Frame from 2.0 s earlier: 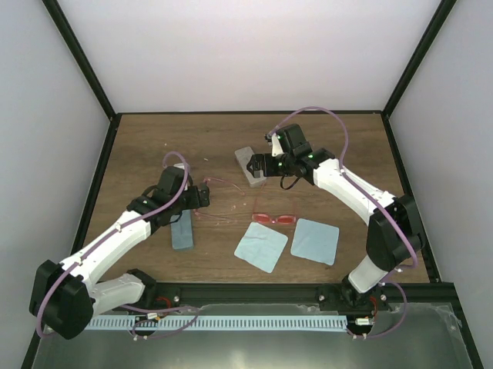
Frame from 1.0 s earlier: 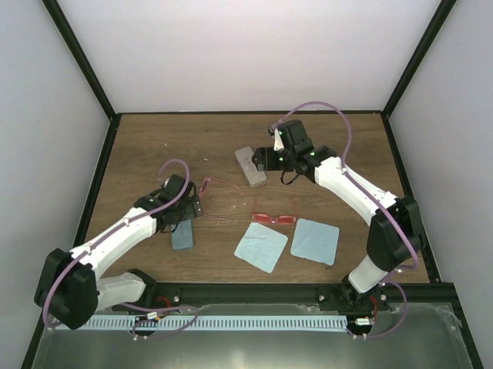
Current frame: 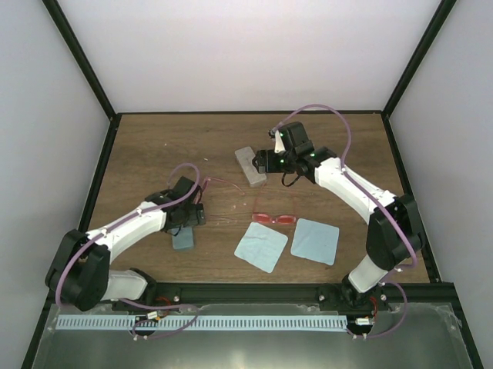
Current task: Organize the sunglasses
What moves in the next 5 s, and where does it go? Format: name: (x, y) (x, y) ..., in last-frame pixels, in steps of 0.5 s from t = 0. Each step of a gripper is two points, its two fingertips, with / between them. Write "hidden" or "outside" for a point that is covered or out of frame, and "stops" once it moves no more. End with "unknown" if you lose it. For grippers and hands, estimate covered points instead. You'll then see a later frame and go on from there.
blue-grey glasses case with green lining: (181, 225) (181, 225) (182, 225) (183, 226) (183, 226) (184, 226) (190, 225) (201, 223) (200, 224) (193, 227) (190, 228)
left gripper: (203, 207)/(204, 223) (201, 209)/(202, 224) (200, 211)/(201, 226) (201, 211)/(202, 226) (201, 210)/(202, 226) (199, 212)/(200, 227) (202, 210)/(204, 226) (209, 208)/(211, 221) (202, 202)/(205, 213) (188, 194)/(192, 204) (176, 196)/(180, 205)
right gripper: (253, 158)/(254, 168) (253, 158)/(254, 169) (253, 160)/(254, 170) (254, 160)/(255, 171) (254, 161)/(255, 171) (254, 161)/(255, 171) (253, 162)/(253, 172) (251, 164)/(252, 174) (237, 174)/(240, 184) (218, 189)/(224, 199) (195, 204)/(203, 216)

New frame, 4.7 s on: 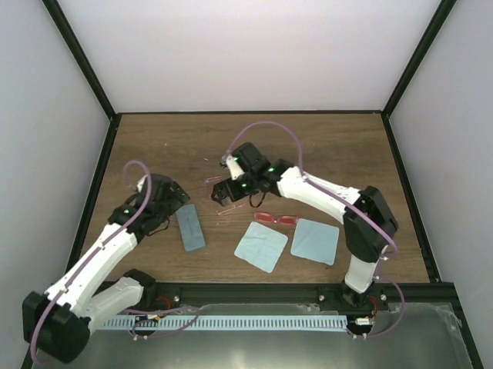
blue-grey glasses case with green lining: (190, 228) (190, 228) (190, 228) (190, 228) (189, 228) (189, 229) (189, 229) (189, 229) (189, 229) (189, 229) (202, 216)
left gripper: (183, 191)/(188, 201) (172, 198)/(176, 207) (164, 202)/(168, 212) (163, 202)/(168, 213) (163, 203)/(167, 213) (164, 197)/(170, 207) (161, 197)/(167, 207) (160, 197)/(165, 207) (157, 200)/(161, 211) (156, 201)/(161, 211) (160, 182)/(166, 192)
right gripper: (212, 194)/(218, 204) (187, 209)/(196, 222) (169, 219)/(181, 233) (168, 218)/(180, 233) (170, 216)/(180, 231) (174, 210)/(184, 226) (170, 215)/(181, 231) (167, 215)/(177, 231) (165, 221)/(176, 236) (166, 220)/(176, 235) (181, 204)/(191, 220)

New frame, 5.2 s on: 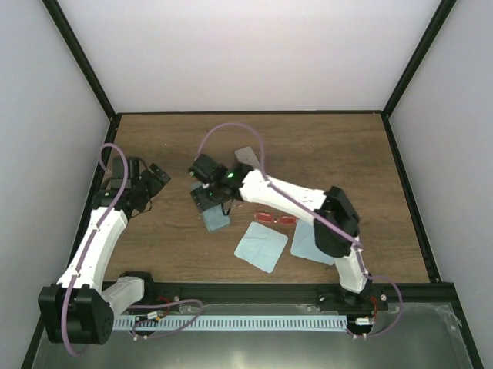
blue-grey glasses case with green lining: (210, 207) (242, 176) (238, 172) (237, 173) (236, 176) (236, 177) (237, 177) (230, 182) (215, 207) (194, 231) (196, 230)
left gripper: (162, 170)/(169, 180) (216, 178)/(215, 184) (224, 177)/(222, 183) (227, 177)/(225, 183) (227, 177)/(225, 183) (226, 177)/(225, 183) (225, 178)/(224, 185) (214, 179)/(216, 187) (173, 191)/(179, 200) (169, 192)/(174, 200) (173, 193)/(179, 203)
right gripper: (191, 194)/(200, 211) (232, 163)/(235, 171) (228, 161)/(231, 168) (226, 162)/(230, 168) (225, 165)/(229, 171) (226, 165)/(230, 172) (228, 164)/(231, 170) (222, 169)/(225, 174) (206, 194)/(210, 198) (183, 217)/(187, 222) (183, 216)/(187, 221)

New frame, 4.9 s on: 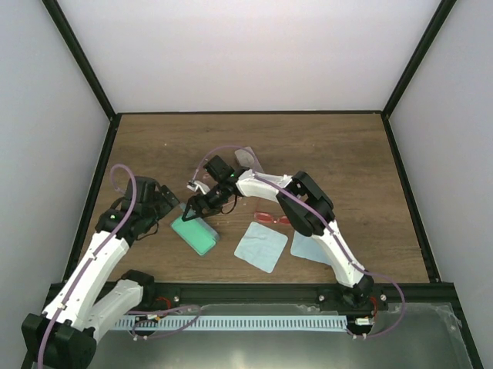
blue-grey glasses case with green lining: (196, 230) (196, 230) (196, 230) (196, 229) (196, 229) (192, 224) (189, 221) (189, 221) (187, 221) (187, 221) (182, 215)
left gripper: (173, 194)/(179, 203) (174, 191)/(180, 201) (175, 186)/(181, 197) (176, 187)/(182, 199) (178, 191)/(184, 204) (180, 196)/(186, 211) (178, 201)/(183, 216) (174, 203)/(177, 218) (176, 195)/(179, 209) (176, 199)/(180, 214) (175, 201)/(178, 216)
right gripper: (182, 217)/(186, 221) (188, 214)/(192, 218) (197, 212)/(203, 217) (206, 219)/(212, 225) (214, 229)/(220, 236) (215, 234)/(221, 240) (202, 214)/(209, 221) (195, 209)/(202, 217) (193, 244)/(205, 253) (196, 248)/(207, 258) (195, 231)/(205, 242)

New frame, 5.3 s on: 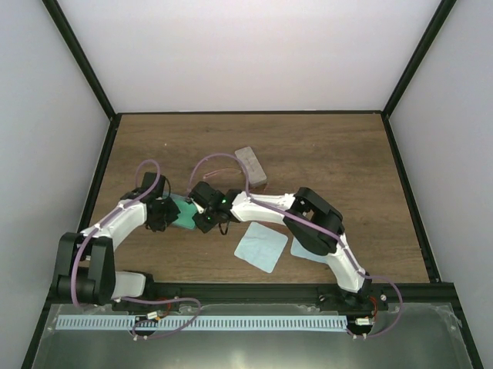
blue-grey glasses case with green lining: (179, 211) (180, 211) (179, 211) (178, 210) (176, 209) (174, 208) (173, 208) (171, 206) (170, 204) hidden hidden
left gripper: (174, 202)/(176, 218) (172, 202)/(175, 217) (170, 199)/(174, 213) (168, 199)/(173, 213) (168, 200)/(173, 214) (168, 202)/(174, 216) (168, 205)/(174, 220) (168, 205)/(173, 219) (171, 203)/(177, 217) (203, 205)/(208, 219) (235, 204)/(236, 219)
right gripper: (193, 220)/(203, 232) (194, 220)/(204, 232) (191, 218)/(200, 231) (189, 214)/(197, 228) (196, 205)/(203, 219) (200, 206)/(207, 218) (191, 219)/(198, 227) (179, 218)/(187, 226) (188, 212)/(196, 221) (233, 201)/(240, 214) (262, 203)/(265, 216)

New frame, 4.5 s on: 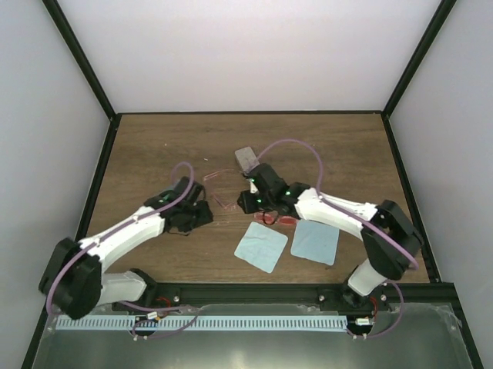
red sunglasses: (276, 213) (276, 213) (276, 213) (276, 213) (276, 213) (276, 211) (277, 205) stops
light blue cleaning cloth: (261, 247) (261, 247) (261, 247) (261, 246) (256, 241) (249, 239) (244, 237) stops
left gripper: (207, 205)/(212, 220) (237, 204)/(238, 219) (258, 208)/(256, 224) (259, 215)/(257, 230) (251, 214)/(249, 229) (244, 215)/(242, 230) (240, 216)/(238, 232) (238, 213)/(236, 229) (234, 211)/(233, 226) stops
right gripper: (238, 200)/(244, 213) (264, 203)/(266, 216) (281, 204)/(280, 218) (281, 205)/(281, 218) (280, 206)/(280, 220) (271, 208)/(272, 222) (262, 200)/(263, 213) (251, 201)/(253, 215) (250, 207)/(253, 220) (248, 208)/(252, 222) (245, 210)/(249, 224)

